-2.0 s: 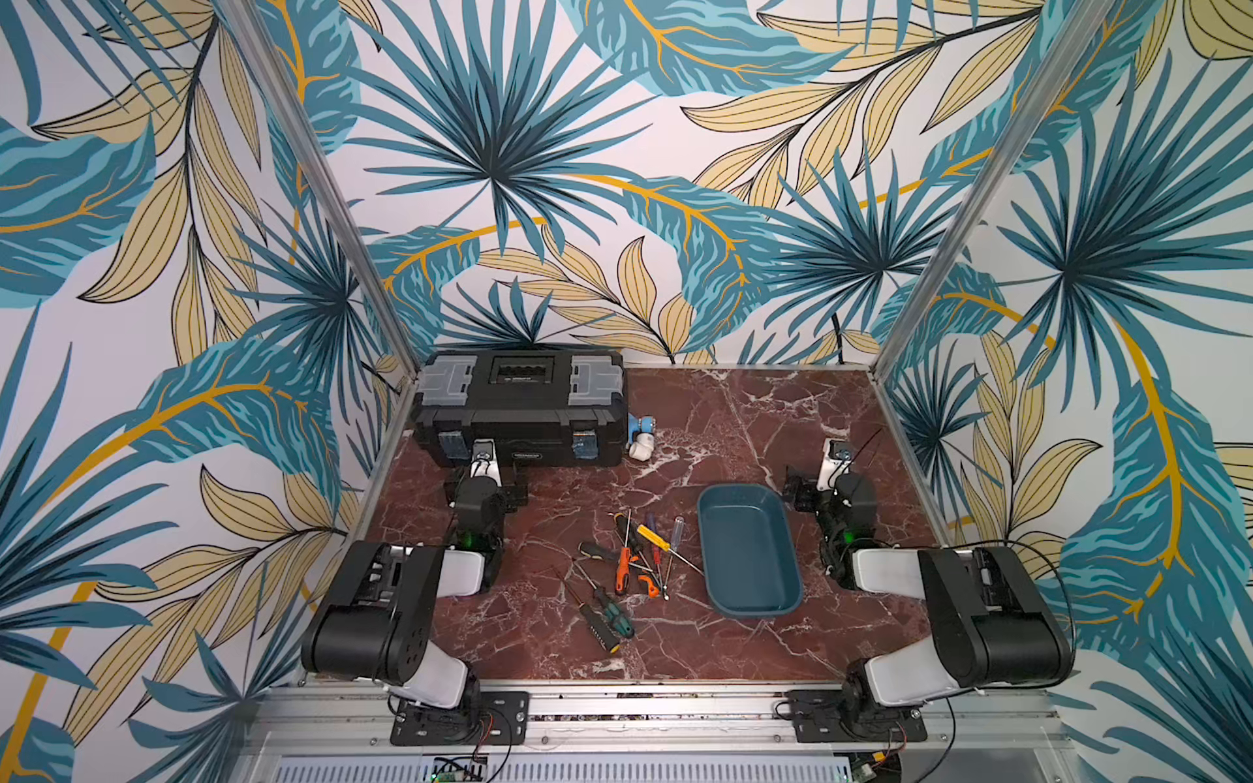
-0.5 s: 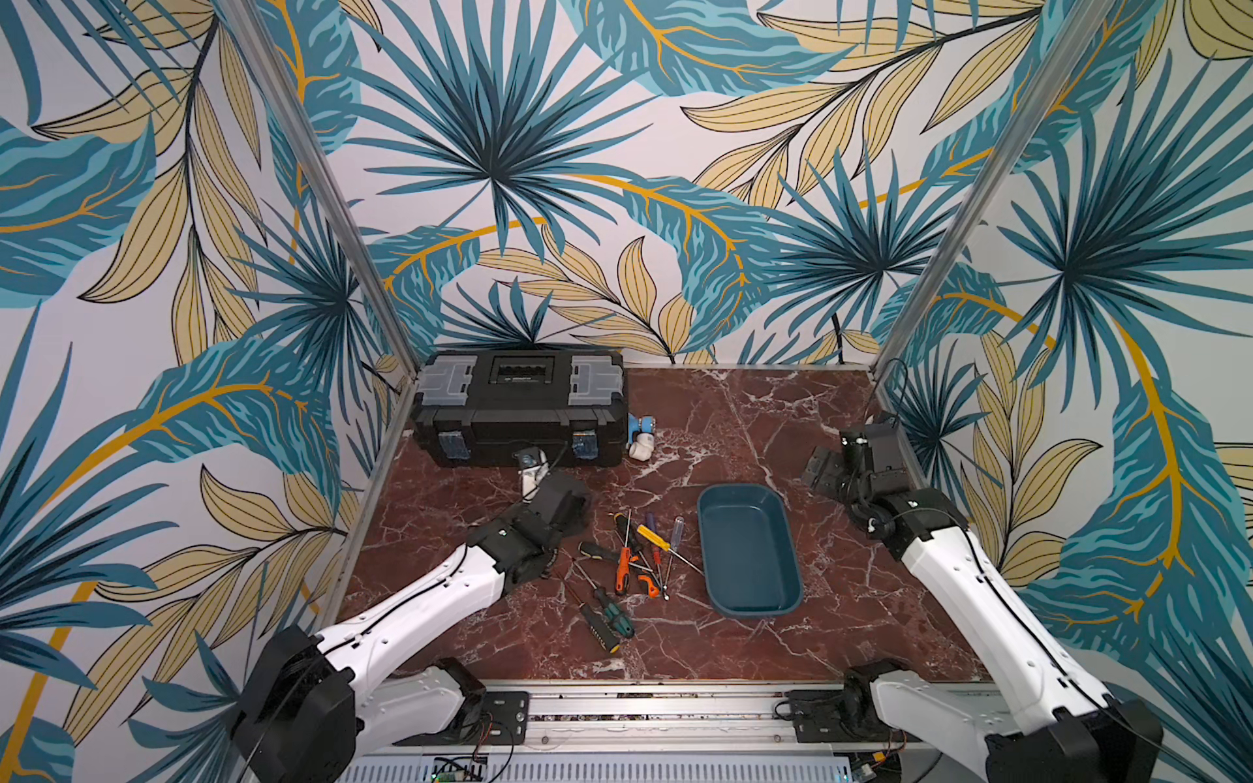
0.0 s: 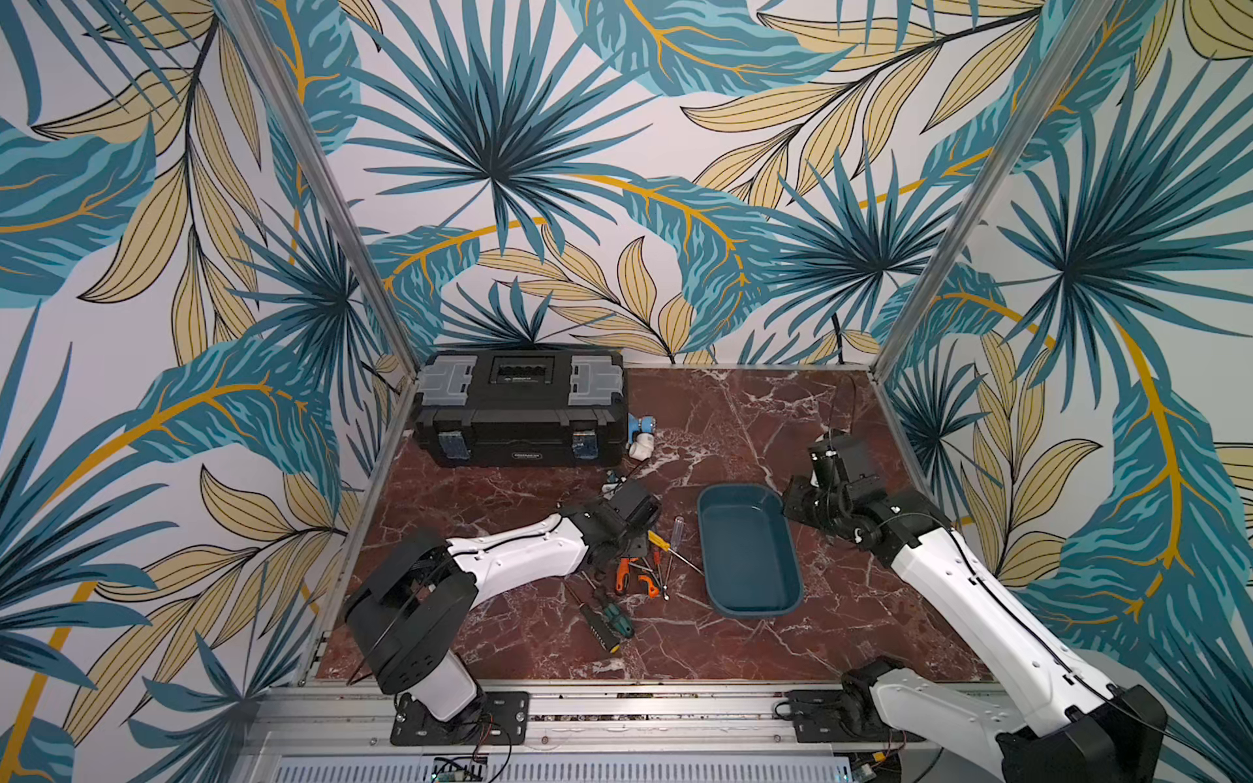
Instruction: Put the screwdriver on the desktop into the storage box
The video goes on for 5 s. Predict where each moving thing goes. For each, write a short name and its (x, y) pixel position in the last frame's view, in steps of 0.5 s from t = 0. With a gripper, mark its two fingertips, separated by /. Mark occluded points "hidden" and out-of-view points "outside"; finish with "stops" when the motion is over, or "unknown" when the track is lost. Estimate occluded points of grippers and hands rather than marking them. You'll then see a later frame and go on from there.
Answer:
orange and black screwdriver: (623, 564) (623, 564) (621, 526) (643, 490) (654, 472) (652, 471) (655, 471) (664, 473) (672, 475) (680, 471) (681, 471)
left gripper: (619, 538)/(640, 536) (623, 542)/(632, 542) (617, 500)/(625, 499) (638, 465)/(641, 459) (650, 450)/(650, 443) (647, 456)/(647, 449) (650, 461)/(649, 453) (659, 463)/(658, 455) (668, 465)/(666, 458) (676, 463)/(674, 453) (679, 464)/(677, 452)
right gripper: (787, 513)/(791, 489) (746, 529)/(750, 503) (698, 526)/(699, 503) (665, 522)/(666, 500) (652, 517)/(654, 494) (653, 509)/(655, 488) (655, 506)/(657, 485) (661, 505)/(663, 485) (668, 503)/(670, 485) (676, 495)/(678, 482) (677, 495)/(679, 483)

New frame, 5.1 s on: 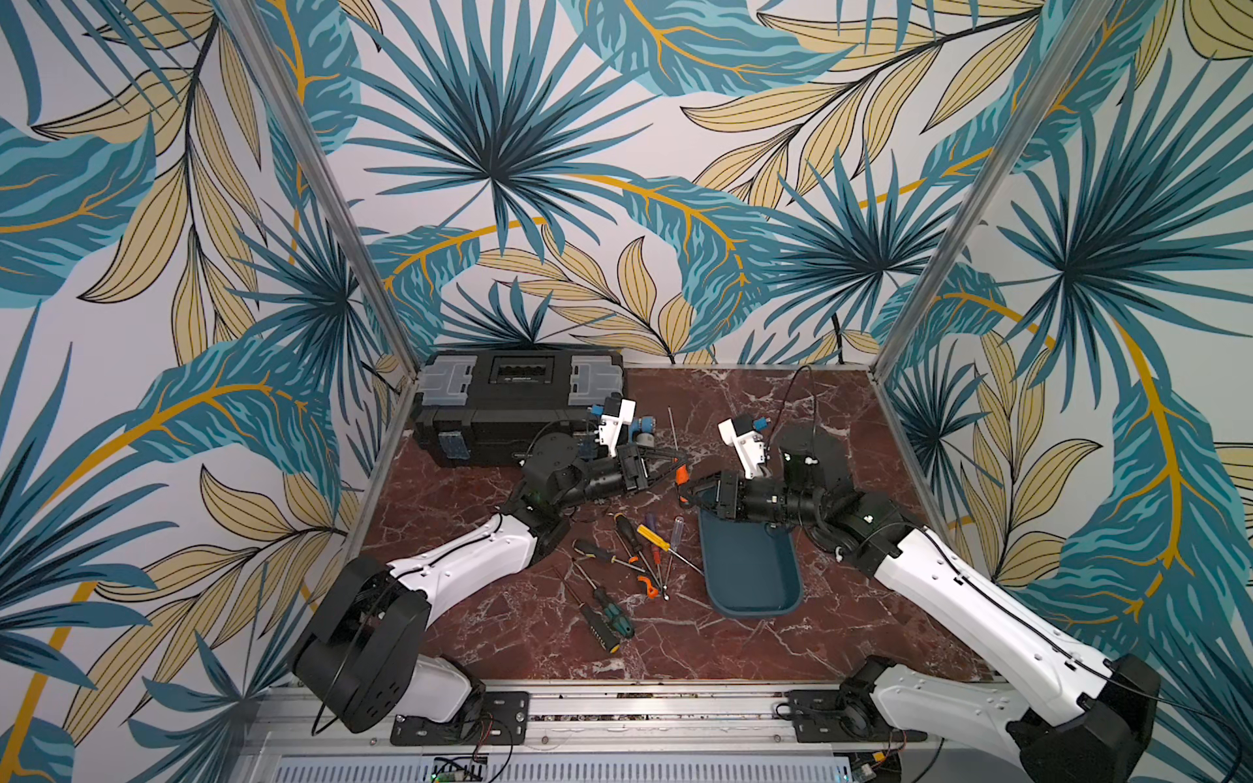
orange and black screwdriver: (681, 472) (705, 493) (746, 542) (763, 565) (769, 557) stops
yellow screwdriver: (662, 542) (662, 542) (662, 542) (662, 542) (662, 542) (662, 542) (658, 546) (653, 551) (654, 535) (668, 518) (684, 504)
left gripper: (679, 464)/(677, 452) (668, 494)/(667, 474) (657, 529)/(664, 509) (646, 544)/(666, 530) (636, 546)/(659, 537) (634, 539)/(658, 531) (637, 538)/(656, 531) (639, 537)/(653, 532) (643, 515)/(655, 511) (659, 494)/(666, 487) (678, 479)/(679, 468)
right gripper: (677, 495)/(679, 484) (703, 518)/(706, 506) (741, 558)/(751, 549) (746, 566)/(765, 560) (737, 556)/(755, 546) (721, 552)/(734, 537) (714, 556)/(722, 537) (709, 559)/(716, 538) (684, 557)/(690, 535) (674, 550)/(680, 529) (672, 542)/(678, 522)

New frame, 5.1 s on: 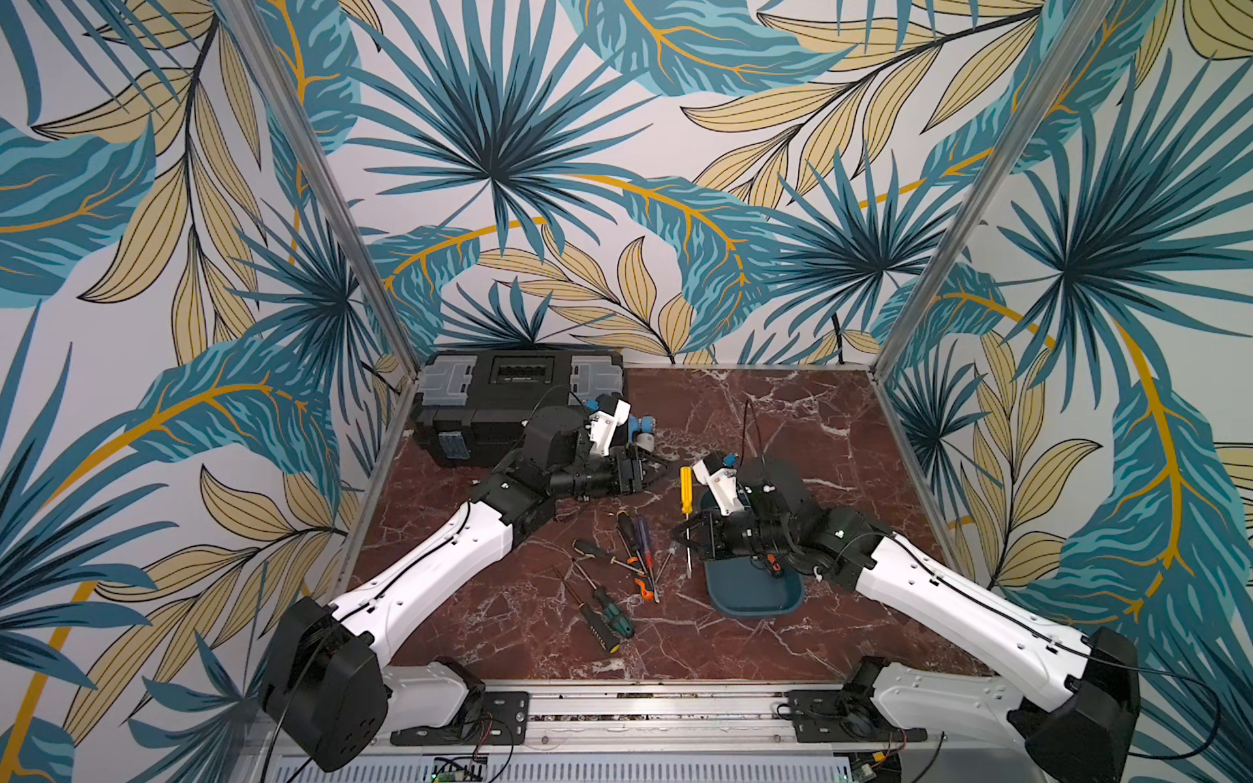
yellow screwdriver: (687, 501) (693, 499) (691, 492) (684, 488) (682, 486) (702, 489) (736, 512) (741, 529) stops
left gripper: (681, 476)/(681, 464) (691, 479)/(689, 468) (691, 476)/(689, 465) (686, 473)/(683, 461) (667, 484)/(665, 467) (625, 499)/(627, 475) (609, 514)/(612, 491) (614, 536)/(625, 518) (609, 566)/(630, 554) (593, 560)/(617, 548) (589, 557)/(612, 545)
right gripper: (671, 540)/(677, 521) (678, 537)/(683, 518) (678, 535)/(682, 519) (676, 533)/(679, 522) (679, 522)/(681, 514) (701, 525)/(705, 517) (734, 547)/(742, 541) (731, 555)/(745, 552) (722, 558)/(746, 556) (715, 564)/(738, 560) (711, 567)/(735, 562)

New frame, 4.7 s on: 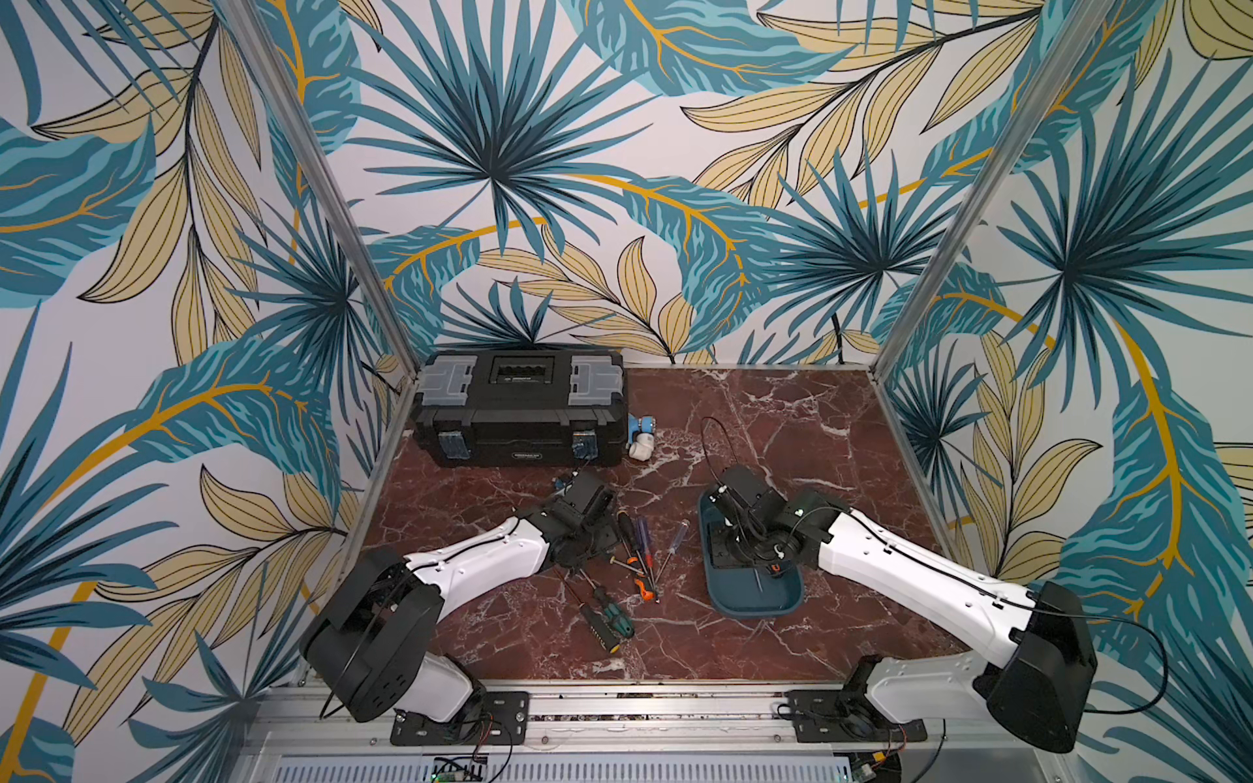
green and black screwdriver: (611, 611) (611, 611) (611, 611) (610, 609) (609, 607) (612, 599) (628, 567) (640, 542) (641, 538) (646, 535) (656, 534)
left gripper: (593, 558)/(617, 546) (585, 556)/(609, 544) (540, 558)/(560, 542) (538, 566)/(558, 550) (536, 575)/(556, 558) (544, 577)/(561, 558) (589, 556)/(596, 532) (627, 537)/(626, 510) (638, 529)/(634, 508) (649, 522)/(643, 503) (649, 525)/(641, 501)
right gripper: (715, 564)/(738, 560) (709, 570)/(732, 564) (617, 611)/(634, 601) (613, 614)/(629, 604) (610, 616)/(625, 608) (610, 614)/(623, 606) (623, 590)/(636, 581) (635, 571)/(646, 560) (641, 565)/(649, 554) (649, 559)/(655, 547) (660, 556)/(666, 545)

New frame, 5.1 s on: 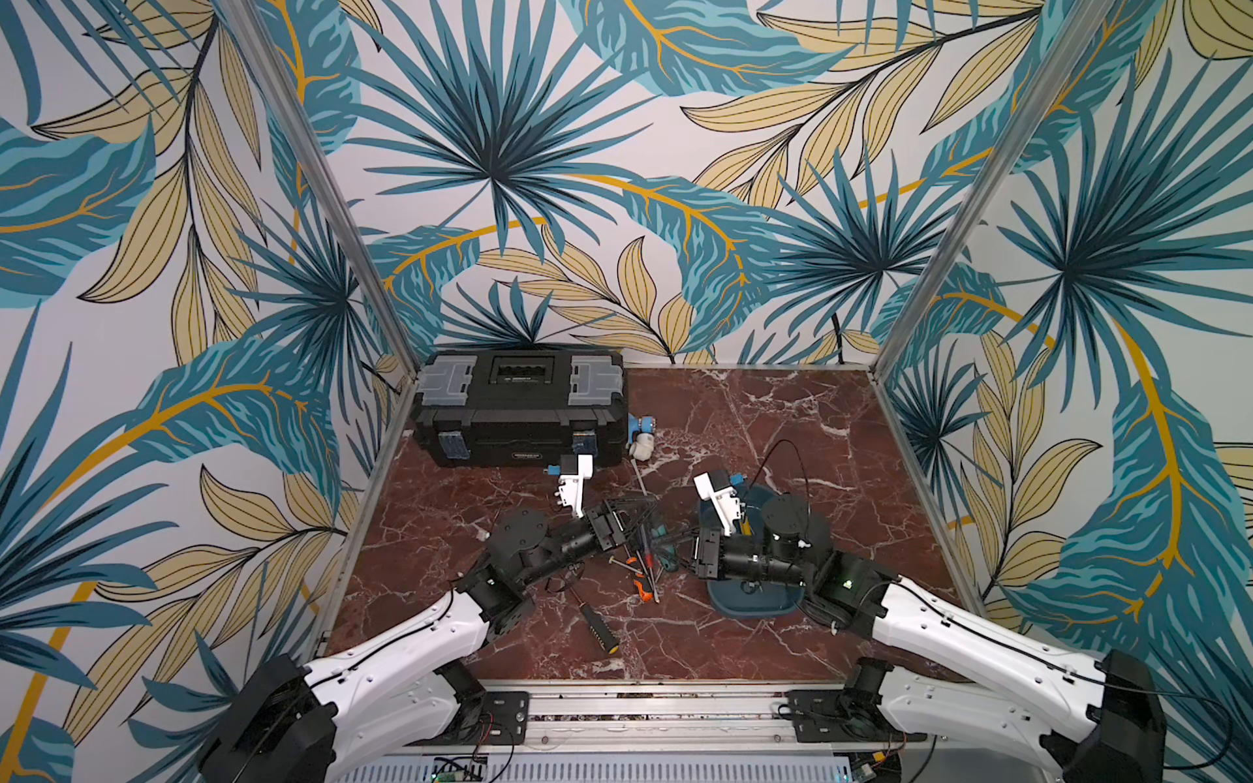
green and black screwdriver: (658, 534) (732, 560) (724, 571) stops
black screwdriver with yellow cap: (595, 622) (595, 622) (595, 622) (595, 622) (595, 623) (594, 623) (585, 615) (613, 546) (639, 508) (647, 506) (657, 518)
left gripper: (648, 527)/(640, 501) (617, 546)/(617, 521) (597, 574)/(610, 553) (584, 601)/(603, 588) (581, 612)/(599, 603) (584, 606)/(596, 602) (578, 601)/(587, 597) (604, 534)/(606, 524) (628, 503)/(623, 485) (634, 504)/(626, 482) (645, 509)/(642, 487)
right gripper: (662, 556)/(668, 544) (724, 576)/(738, 570) (716, 582)/(735, 578) (713, 571)/(736, 565) (708, 570)/(732, 564) (706, 574)/(728, 566) (699, 577)/(718, 566) (657, 573)/(665, 556) (656, 560)/(660, 539) (664, 556)/(667, 534) (666, 555)/(671, 538)

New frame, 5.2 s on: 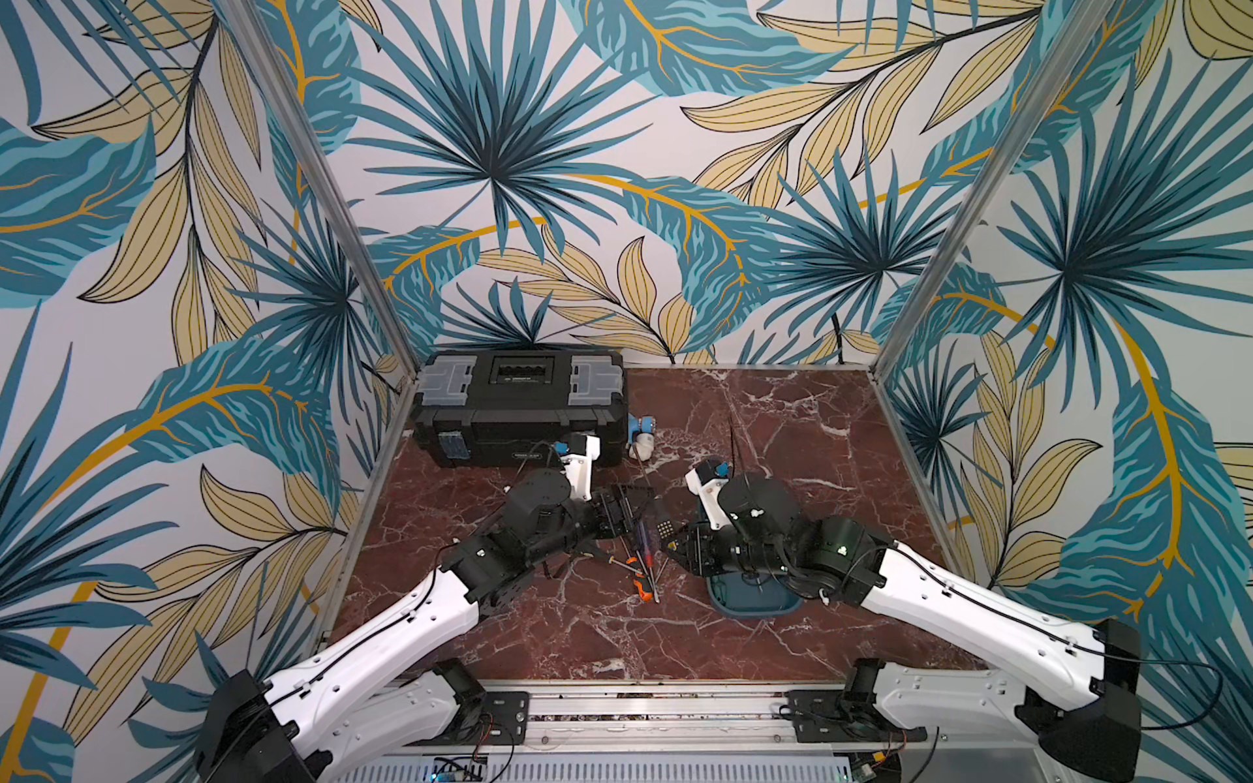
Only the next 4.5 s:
black screwdriver with yellow cap: (664, 525) (668, 527) (667, 527) (663, 524) (662, 523) (699, 525) (731, 545) (735, 561) stops
left gripper: (652, 511)/(652, 491) (667, 518)/(667, 500) (675, 517)/(673, 500) (677, 510)/(673, 494) (678, 509)/(674, 489) (662, 514)/(660, 489) (644, 531)/(643, 507) (640, 552)/(645, 529) (630, 548)/(649, 533) (619, 538)/(642, 531)
right gripper: (666, 554)/(673, 540) (666, 558)/(673, 544) (667, 555)/(673, 541) (669, 547)/(672, 534) (668, 545)/(671, 531) (699, 545)/(706, 532) (724, 564)/(738, 556) (726, 579)/(746, 573) stops

